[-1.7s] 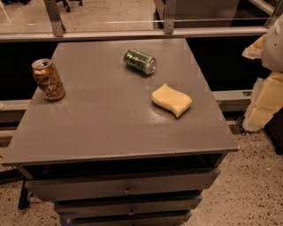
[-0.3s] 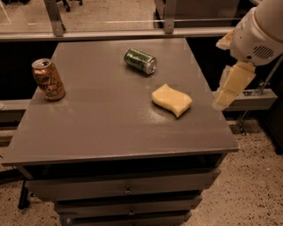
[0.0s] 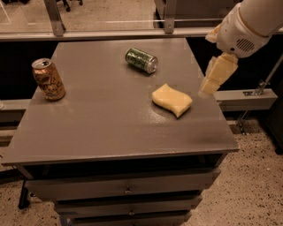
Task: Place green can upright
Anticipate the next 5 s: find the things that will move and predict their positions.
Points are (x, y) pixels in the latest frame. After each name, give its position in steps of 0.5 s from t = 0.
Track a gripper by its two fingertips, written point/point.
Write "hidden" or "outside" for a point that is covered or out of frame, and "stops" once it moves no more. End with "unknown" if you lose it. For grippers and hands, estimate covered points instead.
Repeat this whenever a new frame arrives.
robot gripper: (203, 94)/(207, 38) (190, 85)/(197, 31) (176, 80)/(188, 32) (163, 76)/(177, 37) (149, 73)/(162, 41) (135, 71)/(149, 42) (127, 71)/(142, 43) (125, 72)/(140, 45) (126, 72)/(142, 47) (127, 72)/(143, 49) (130, 68)/(140, 54)

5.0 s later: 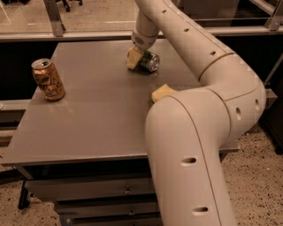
green soda can: (144, 59) (140, 54) (139, 50) (141, 45) (149, 44) (160, 47) (167, 54) (171, 61) stops
robot gripper: (130, 68)/(140, 54) (128, 60)/(137, 47) (127, 54)/(136, 42) (128, 48)/(137, 37) (137, 45)/(145, 34) (148, 47)/(155, 35) (156, 53)/(163, 41) (162, 59)/(167, 48) (163, 60)/(168, 50) (163, 61)/(168, 51) (162, 62)/(168, 51)

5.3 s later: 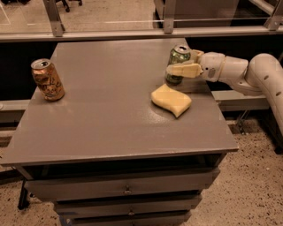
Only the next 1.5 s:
robot gripper: (168, 70)/(178, 51) (179, 76)/(196, 50) (195, 75)/(213, 46) (207, 74)/(228, 43)

